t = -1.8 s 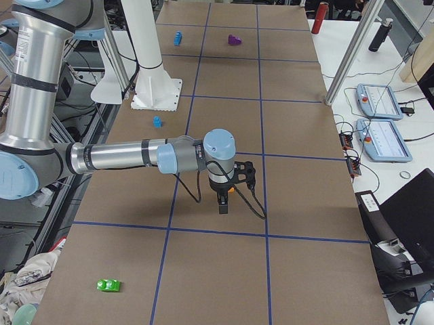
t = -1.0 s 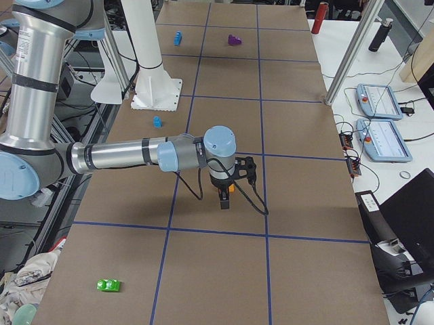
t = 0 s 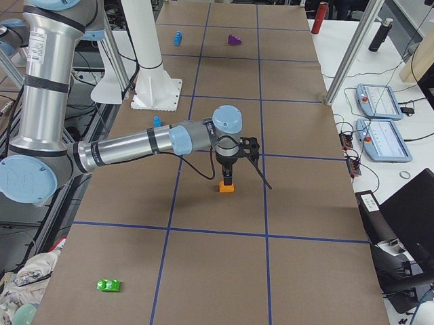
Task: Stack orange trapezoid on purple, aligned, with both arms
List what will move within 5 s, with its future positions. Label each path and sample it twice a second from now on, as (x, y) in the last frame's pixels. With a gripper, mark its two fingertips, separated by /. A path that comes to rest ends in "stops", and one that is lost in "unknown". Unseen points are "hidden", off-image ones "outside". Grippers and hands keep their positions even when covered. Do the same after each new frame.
purple trapezoid block: (235, 40) (235, 40) (235, 40) (235, 40) (235, 40) (236, 45) (237, 61) (238, 77) (237, 85) (236, 90) (234, 94)
robot's left gripper: (236, 0)/(234, 4) (232, 14)/(231, 19) (232, 29)/(233, 34) (231, 37)/(232, 43) (231, 42)/(231, 44) (235, 43)/(234, 46) (240, 58)/(239, 60) (236, 76)/(235, 79) (233, 90)/(232, 93) (232, 94)/(231, 98) (232, 94)/(230, 99)

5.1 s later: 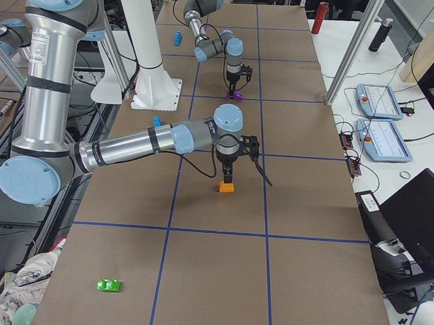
orange trapezoid block: (227, 187) (227, 187) (227, 187) (227, 187) (227, 187) (227, 184) (228, 177) (229, 170) (231, 150) (233, 122) (236, 94)
robot's left gripper: (232, 93)/(230, 100) (234, 85)/(232, 94) (237, 52)/(232, 60) (241, 30)/(233, 36) (241, 29)/(233, 35) (241, 30)/(233, 36) (241, 30)/(233, 36) (240, 29)/(233, 35) (244, 12)/(238, 18) outside/(236, 3) outside
robot's right gripper: (226, 160)/(227, 180) (226, 161)/(227, 181) (225, 161)/(226, 180) (225, 170)/(227, 187) (225, 176)/(226, 193) (224, 178)/(224, 192) (223, 182)/(223, 188) (224, 171)/(224, 177) (232, 148)/(232, 154) (236, 116)/(235, 121) (234, 89)/(232, 93)

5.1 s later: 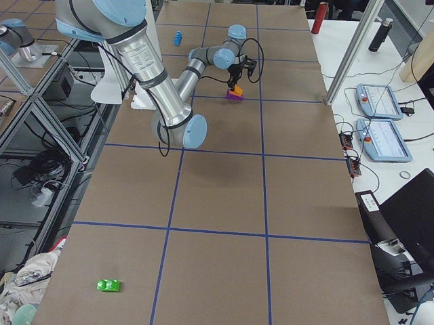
robot's right gripper: (234, 87)/(232, 91) (234, 82)/(231, 85) (231, 83)/(229, 86) (231, 84)/(229, 88) (231, 85)/(229, 88) (230, 86)/(228, 89) (229, 87)/(227, 91) (228, 89)/(227, 92) (232, 84)/(227, 93) (241, 81)/(236, 91) (252, 92)/(250, 103)

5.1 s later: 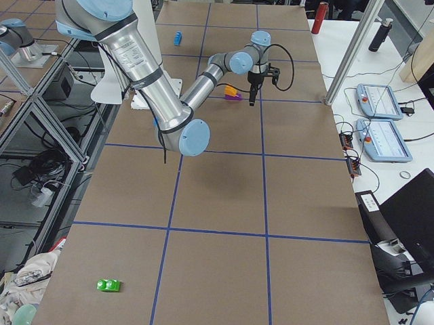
robot's right gripper: (254, 95)/(251, 106) (262, 126)/(264, 141) (252, 170)/(258, 190) (226, 202)/(229, 225) (221, 204)/(223, 228) (221, 203)/(223, 226) (221, 199)/(223, 223) (222, 199)/(224, 222) (224, 196)/(226, 219) stops

